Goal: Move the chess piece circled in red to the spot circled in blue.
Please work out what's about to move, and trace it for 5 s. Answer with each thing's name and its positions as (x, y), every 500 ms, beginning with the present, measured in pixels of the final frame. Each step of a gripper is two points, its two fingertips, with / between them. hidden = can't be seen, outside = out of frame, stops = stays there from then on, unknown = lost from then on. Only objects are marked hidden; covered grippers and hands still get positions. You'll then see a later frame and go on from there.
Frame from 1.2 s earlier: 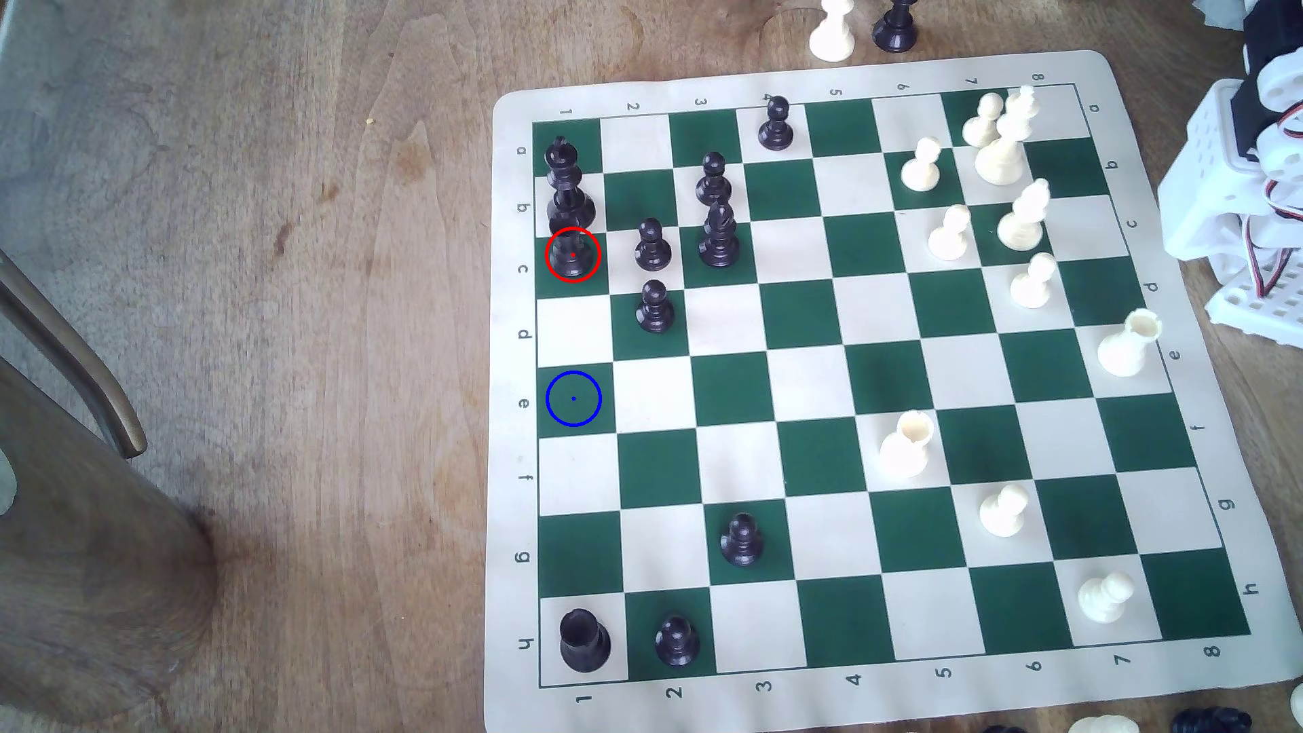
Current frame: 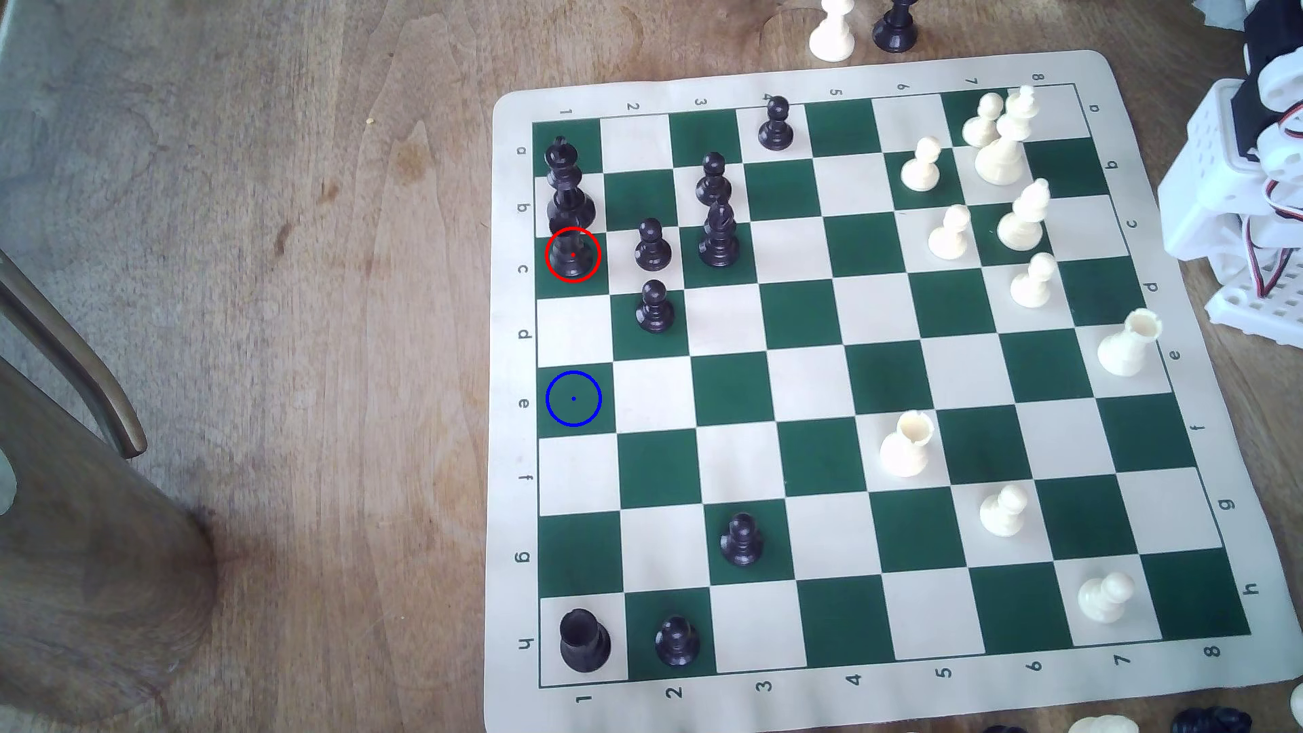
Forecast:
gripper: outside outside (845, 32)/(845, 31) (609, 154)/(610, 146) (564, 198)/(574, 177) (578, 264)/(586, 244) (572, 256)/(579, 231) (558, 244)/(565, 220) (562, 243)/(568, 221) (561, 258)/(567, 235) (544, 249)/(551, 228)

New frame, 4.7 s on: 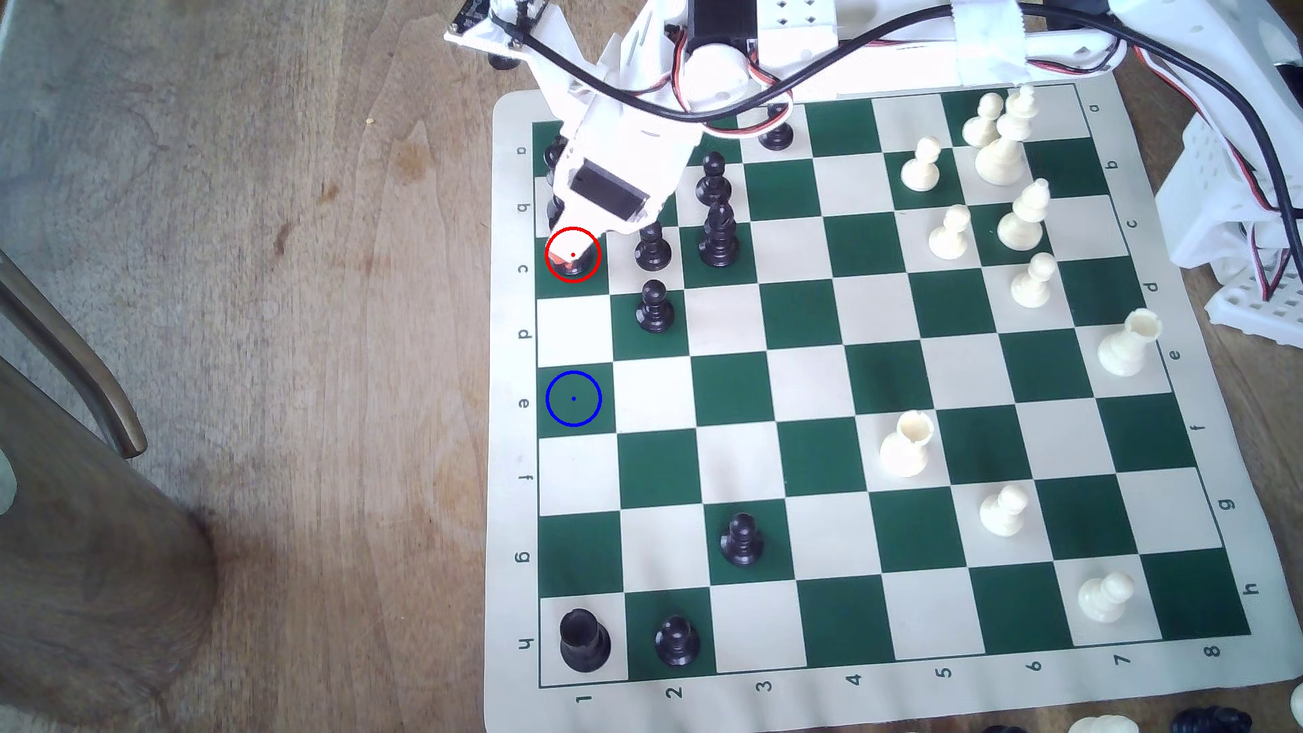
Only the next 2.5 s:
black chess rook: (572, 252) (574, 251) (575, 266) (579, 336) (579, 380) (577, 393)
gripper: (554, 252)/(561, 229) (546, 248)/(549, 238) (545, 277)/(548, 266) (552, 339)/(554, 328) (556, 385)/(557, 373) (561, 405)/(561, 393)

